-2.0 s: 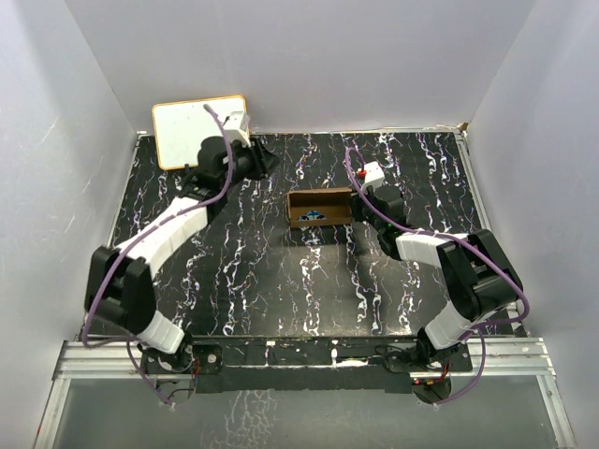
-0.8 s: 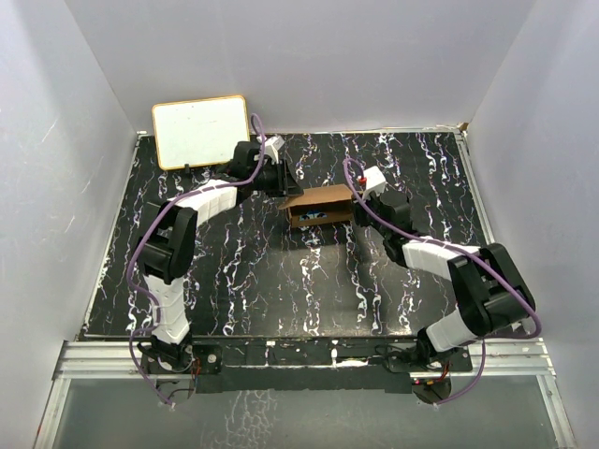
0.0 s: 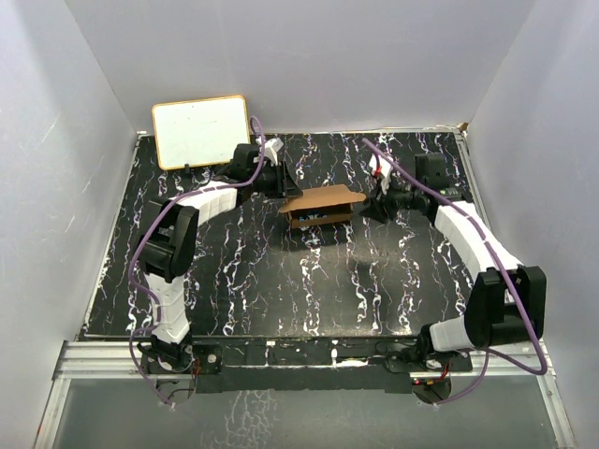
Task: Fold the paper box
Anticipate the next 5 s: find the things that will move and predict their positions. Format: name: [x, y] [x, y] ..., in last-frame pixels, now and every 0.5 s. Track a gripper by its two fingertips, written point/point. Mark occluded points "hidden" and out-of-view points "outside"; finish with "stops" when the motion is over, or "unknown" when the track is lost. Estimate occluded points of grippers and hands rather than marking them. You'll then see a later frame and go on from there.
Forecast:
robot's left gripper: [298, 194]/[303, 194] [298, 195]/[303, 194] [298, 203]/[302, 203] [297, 203]/[302, 202] [291, 198]/[299, 197] [264, 206]/[283, 202] [265, 213]/[281, 207] [268, 218]/[283, 209] [277, 222]/[291, 208] [284, 219]/[296, 203] [291, 215]/[303, 200]
robot's right gripper: [358, 212]/[362, 204] [330, 200]/[332, 197] [332, 208]/[335, 206] [331, 209]/[334, 207] [349, 202]/[354, 199] [353, 200]/[358, 200] [348, 200]/[353, 201] [351, 202]/[353, 203] [355, 202]/[357, 203] stops

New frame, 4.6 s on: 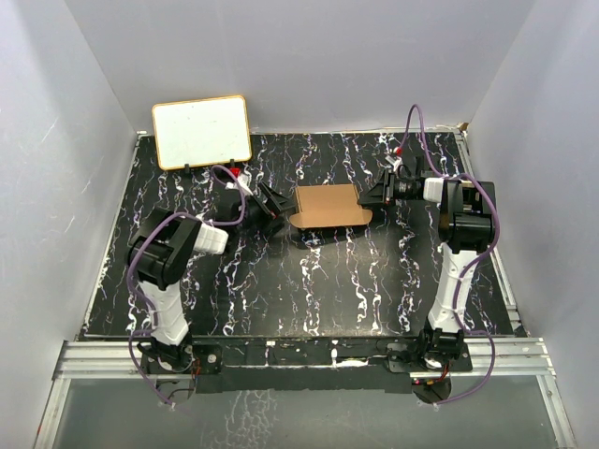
brown cardboard box: [329, 207] [329, 207] [329, 207] [329, 205] [326, 202] [317, 199] [311, 199] [310, 200] [312, 200] [311, 199] [315, 193]
robot's left gripper: [285, 218]/[297, 202] [292, 215]/[304, 199] [298, 212]/[307, 200] [299, 210]/[305, 201] [297, 207]/[302, 198] [289, 207]/[295, 194] [287, 208]/[292, 194] [289, 209]/[294, 195] [289, 209]/[294, 194] [289, 210]/[295, 190] [275, 198]/[284, 168]
robot's right gripper: [358, 202]/[359, 203] [358, 202]/[359, 203] [359, 202]/[359, 203] [358, 202]/[360, 204] [370, 188]/[375, 188] [349, 208]/[357, 181] [329, 221]/[335, 189] [319, 221]/[322, 191] [315, 218]/[317, 196] [315, 214]/[316, 198] [317, 207]/[321, 191]

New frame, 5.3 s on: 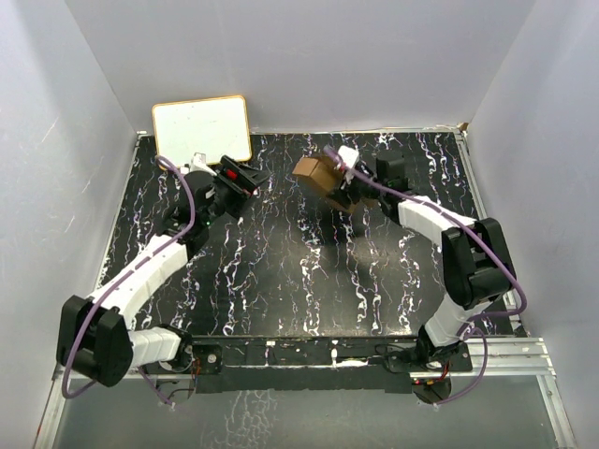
brown cardboard box: [326, 183] [328, 195] [323, 212] [322, 221] [323, 223] [323, 224] [323, 225] [320, 228] [313, 232] [307, 235] [307, 236]
robot's left gripper: [256, 196]/[269, 173] [261, 197]/[280, 187] [266, 220]/[287, 209] [278, 225]/[302, 217] [283, 225]/[307, 217] [284, 228]/[308, 221] [285, 227]/[308, 221] [286, 226]/[310, 220] [289, 224]/[312, 219] [288, 221]/[310, 217] [279, 207]/[303, 204]
robot's right gripper: [326, 193]/[333, 180] [326, 190]/[329, 188] [321, 206]/[324, 210] [319, 213]/[322, 219] [319, 215]/[323, 222] [319, 216]/[324, 223] [327, 214]/[334, 220] [351, 209]/[352, 210] [332, 226]/[332, 225] [321, 235]/[321, 235] [331, 229]/[332, 229]

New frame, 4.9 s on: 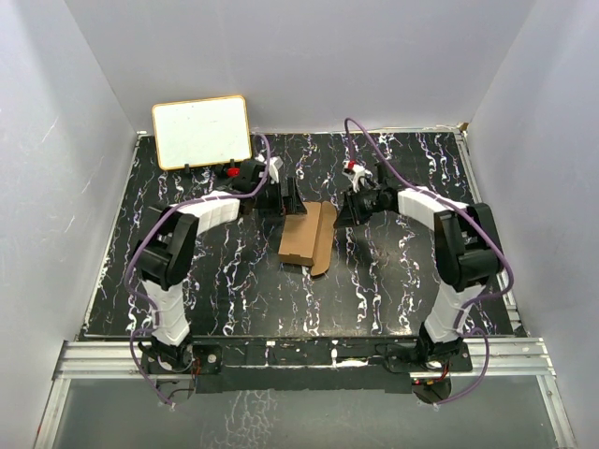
robot's left gripper: [283, 215]/[306, 211] [275, 219]/[297, 217] [286, 236]/[300, 233] [284, 238]/[301, 234] [284, 223]/[302, 219] [271, 217]/[290, 217] [260, 224]/[282, 222] [265, 234]/[284, 230] [271, 242]/[289, 237] [274, 242]/[291, 238] [277, 242]/[293, 238]
robot's right gripper: [333, 226]/[334, 226] [321, 245]/[322, 245] [314, 248]/[314, 248] [327, 237]/[327, 237] [326, 218]/[326, 218] [332, 240]/[334, 226] [326, 282]/[322, 265] [321, 277]/[318, 267] [318, 274]/[316, 268] stops

